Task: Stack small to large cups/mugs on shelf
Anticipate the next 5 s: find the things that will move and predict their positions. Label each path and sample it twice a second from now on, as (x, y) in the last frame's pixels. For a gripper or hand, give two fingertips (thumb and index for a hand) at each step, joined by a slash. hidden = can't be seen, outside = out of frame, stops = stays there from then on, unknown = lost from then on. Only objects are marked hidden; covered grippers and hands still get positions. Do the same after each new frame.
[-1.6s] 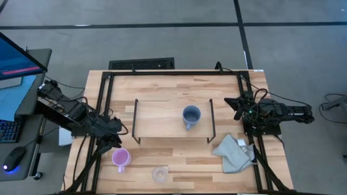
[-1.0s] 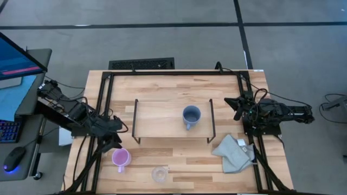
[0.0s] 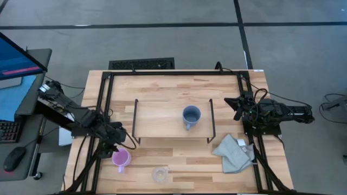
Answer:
purple mug: (121, 159) (121, 159) (121, 160) (120, 161) (122, 159) (128, 155) (140, 130) (152, 117) (159, 117) (166, 118) (167, 118)
robot's left gripper: (121, 146)/(119, 152) (124, 146)/(122, 152) (124, 147)/(123, 153) (122, 152)/(122, 152) (121, 155)/(121, 155) (128, 145)/(128, 145) (137, 120)/(137, 120) (150, 107)/(150, 107) (163, 107)/(163, 107) (165, 108)/(165, 108) (165, 108)/(165, 108)

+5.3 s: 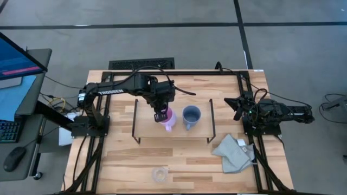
robot's left gripper: (165, 108)/(165, 108) (165, 109)/(165, 109) (165, 109)/(165, 109) (165, 110)/(165, 110) (167, 110)/(167, 111) (167, 111)/(168, 113) (167, 112)/(168, 119) (168, 101)/(169, 109) (163, 110)/(162, 118) (150, 102)/(150, 111) (148, 111)/(151, 120)

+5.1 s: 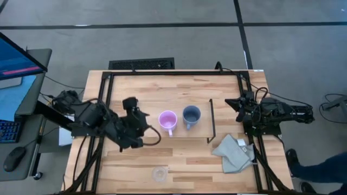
robot's left gripper: (149, 115)/(151, 124) (146, 136)/(145, 145) (151, 152)/(149, 160) (148, 155)/(147, 163) (153, 162)/(153, 169) (155, 166)/(157, 174) (154, 165)/(157, 172) (154, 164)/(157, 171) (153, 165)/(156, 171) (156, 171)/(156, 171) (156, 171)/(156, 171)

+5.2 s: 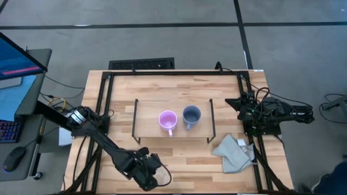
clear glass cup: (159, 173) (153, 164) (149, 143) (147, 133) (146, 126) (144, 118) (144, 115) (143, 109) (139, 105) (140, 111) (143, 119)
robot's left gripper: (157, 170)/(157, 170) (148, 154)/(148, 154) (147, 135)/(147, 135) (141, 116)/(141, 116) (135, 115)/(135, 115) (140, 111)/(140, 111) (141, 107)/(141, 107) (136, 101)/(136, 101) (134, 98)/(134, 98) (134, 107)/(134, 107) (140, 113)/(140, 113)

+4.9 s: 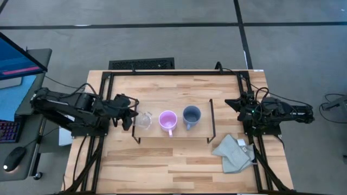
robot's left gripper: (139, 113)/(139, 113) (140, 110)/(140, 110) (142, 114)/(142, 114) (143, 114)/(143, 114) (145, 113)/(145, 113) (146, 113)/(146, 113) (145, 111)/(147, 115) (146, 111)/(148, 116) (143, 107)/(145, 111) (133, 89)/(135, 93) (129, 90)/(129, 90)

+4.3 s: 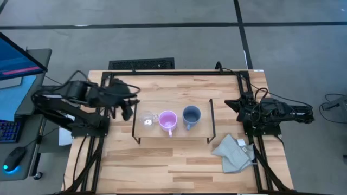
passerby's hand: outside outside outside outside (312, 153)/(309, 159) outside (275, 75)/(274, 80) (258, 31)/(256, 36) outside outside outside
robot's left gripper: (138, 97)/(141, 101) (131, 88)/(132, 90) (127, 93)/(127, 93) (129, 98)/(129, 98) (130, 100)/(130, 100) (132, 107)/(132, 107) (137, 118)/(137, 118) (138, 116)/(138, 116) (135, 110)/(135, 110) (134, 106)/(134, 106) (134, 106)/(134, 106)
robot's right gripper: (224, 102)/(225, 101) (224, 101)/(225, 101) (225, 101)/(225, 101) (221, 102)/(222, 102) (221, 102)/(221, 102) (221, 105)/(221, 105) (220, 106)/(220, 106) (218, 107)/(218, 107) (218, 105)/(218, 104) stops

